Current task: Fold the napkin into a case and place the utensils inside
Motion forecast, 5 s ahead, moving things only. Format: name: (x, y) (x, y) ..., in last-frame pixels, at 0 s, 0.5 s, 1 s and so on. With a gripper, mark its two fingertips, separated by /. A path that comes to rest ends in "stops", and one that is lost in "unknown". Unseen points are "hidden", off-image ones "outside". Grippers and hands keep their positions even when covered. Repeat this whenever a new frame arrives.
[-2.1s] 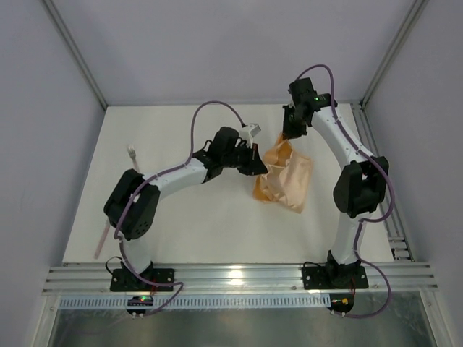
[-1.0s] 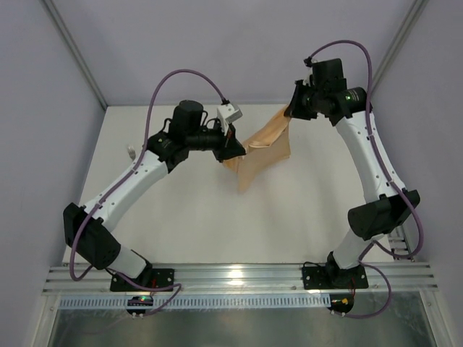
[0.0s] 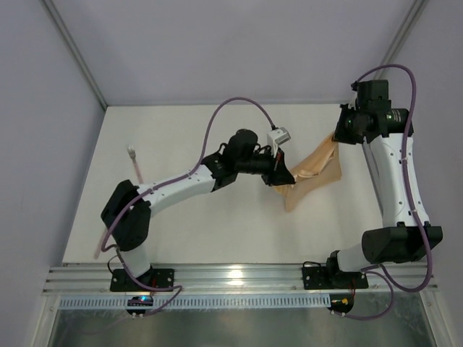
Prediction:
peach cloth napkin: (312, 174) (334, 175) (301, 171) (271, 169) (257, 172) (249, 173) stops
robot's left gripper: (295, 180)/(295, 180) (313, 176)/(313, 176) (280, 167)/(280, 167) (244, 173)/(244, 173) (222, 183)/(225, 183) (204, 187)/(219, 187) (208, 179)/(220, 179) (212, 191)/(224, 191) (215, 197)/(223, 196) (217, 198)/(222, 198) (219, 199)/(219, 199)
robot's right gripper: (334, 139)/(335, 139) (352, 140)/(353, 140) (295, 133)/(296, 133) (253, 139)/(254, 139) (229, 148)/(229, 148) (210, 152)/(219, 154) (208, 147)/(218, 150) (273, 149)/(282, 153) (274, 184)/(283, 188) (274, 188)/(283, 192) (280, 191)/(289, 195)

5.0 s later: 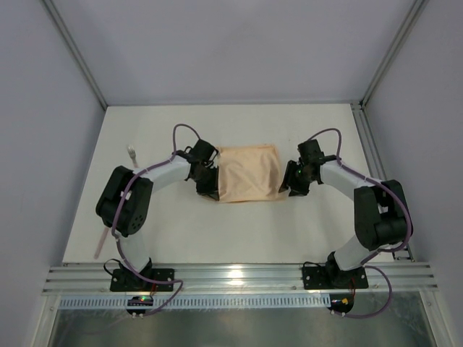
peach cloth napkin: (247, 173) (242, 171) (234, 168) (224, 168) stops
robot's left gripper: (219, 199)/(219, 199) (220, 193)/(220, 193) (206, 182)/(206, 182) (193, 190)/(193, 190) (192, 189)/(192, 189) (180, 179)/(187, 179) (174, 181)/(180, 181) (179, 183)/(182, 183) (182, 185)/(183, 185) (185, 188)/(185, 188) (185, 189)/(185, 189)
robot's right gripper: (280, 191)/(289, 195) (276, 197)/(276, 198) (262, 188)/(262, 188) (252, 192)/(260, 194) (245, 188)/(254, 192) (254, 173)/(266, 175) (216, 175)/(226, 173) (193, 187)/(203, 182) (190, 193)/(198, 187) (195, 195)/(199, 192) (198, 193)/(198, 193)

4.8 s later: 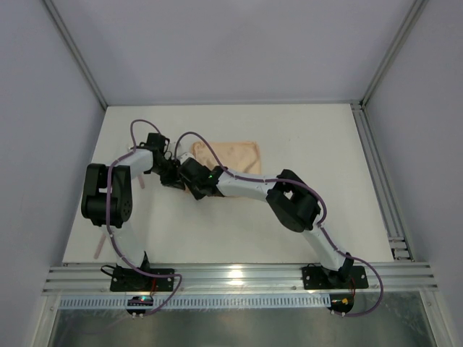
peach cloth napkin: (224, 169) (222, 171) (219, 172) (219, 173) (219, 173) (220, 173) (220, 173) (220, 172) (219, 170) (216, 168) (215, 167)
robot's left gripper: (185, 188)/(185, 188) (184, 191)/(184, 191) (183, 193)/(183, 193) (183, 194)/(183, 194) (181, 195)/(183, 195) (174, 179)/(180, 179) (183, 188)/(192, 189) (187, 197)/(187, 197) (192, 205)/(200, 207) (167, 157)/(174, 158) (169, 157)/(174, 158)
robot's right gripper: (198, 193)/(198, 193) (196, 189)/(196, 189) (190, 181)/(190, 181) (187, 190)/(187, 190) (184, 194)/(188, 193) (180, 179)/(189, 176) (246, 186)/(258, 188) (246, 193)/(252, 194) (251, 181)/(251, 181) (247, 156)/(259, 156) (221, 165)/(232, 163)

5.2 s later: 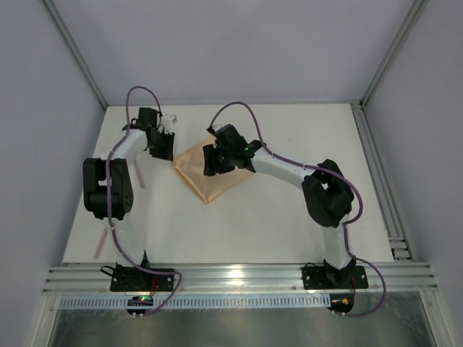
peach cloth napkin: (215, 167) (215, 167) (215, 167) (215, 167) (215, 170) (213, 172) (211, 173) (211, 173) (210, 173) (207, 173) (205, 172)
robot's left gripper: (169, 159)/(173, 160) (172, 166)/(173, 166) (171, 167)/(172, 168) (172, 167)/(172, 167) (171, 169)/(171, 169) (168, 168)/(175, 169) (167, 168)/(177, 168) (172, 168)/(173, 168) (172, 168)/(173, 168) (163, 167)/(171, 167) (164, 165)/(164, 165)
robot's right gripper: (205, 174)/(216, 171) (191, 188)/(200, 184) (193, 189)/(198, 186) (197, 187)/(197, 187) (199, 193)/(199, 193) (196, 193)/(196, 193) (194, 192)/(194, 192) (195, 194)/(205, 189) (239, 166)/(253, 167) (242, 178)/(250, 179) (242, 178)/(248, 179)

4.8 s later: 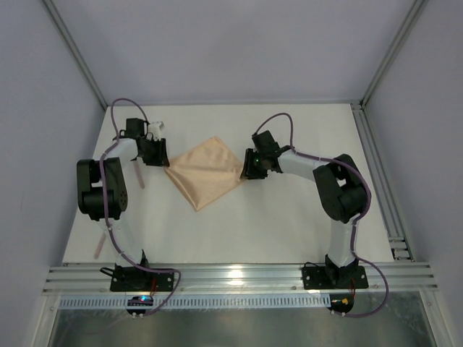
peach cloth napkin: (205, 173) (204, 172) (203, 171) (202, 172) (202, 179) (202, 186) stops
robot's left gripper: (163, 165)/(169, 165) (164, 166)/(164, 166) (164, 165)/(164, 165) (162, 163)/(165, 163) (162, 157)/(171, 158) (175, 200)/(182, 210) (175, 207)/(181, 222) (177, 212)/(180, 228) (179, 219)/(181, 230) (172, 183)/(181, 194) (154, 172)/(170, 172)
robot's right gripper: (241, 177)/(248, 178) (240, 177)/(251, 179) (236, 173)/(244, 174) (237, 178)/(238, 179) (236, 190)/(237, 190) (233, 201)/(235, 201) (234, 199)/(244, 201) (240, 200)/(241, 200) (238, 193)/(238, 193) (239, 188)/(249, 188) (232, 164)/(242, 166)

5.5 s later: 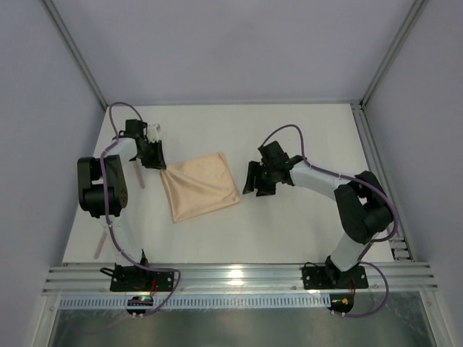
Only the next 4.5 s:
peach cloth napkin: (200, 187) (204, 194) (207, 200) (217, 183) (221, 180) (222, 178) (223, 179) (230, 185) (243, 195) (249, 200)
robot's left gripper: (163, 168)/(166, 168) (164, 183)/(165, 183) (164, 197)/(166, 197) (160, 201)/(172, 205) (143, 191)/(158, 191) (140, 188)/(156, 187) (140, 188)/(156, 187) (143, 185)/(157, 185) (171, 189)/(176, 205) (203, 192)/(196, 211)
robot's right gripper: (244, 193)/(256, 195) (239, 199)/(251, 201) (237, 200)/(243, 202) (245, 169)/(247, 169) (249, 160)/(264, 158) (186, 202)/(198, 190) (189, 208)/(198, 197) (216, 217)/(216, 217) (245, 234)/(245, 233) (253, 236)/(253, 236)

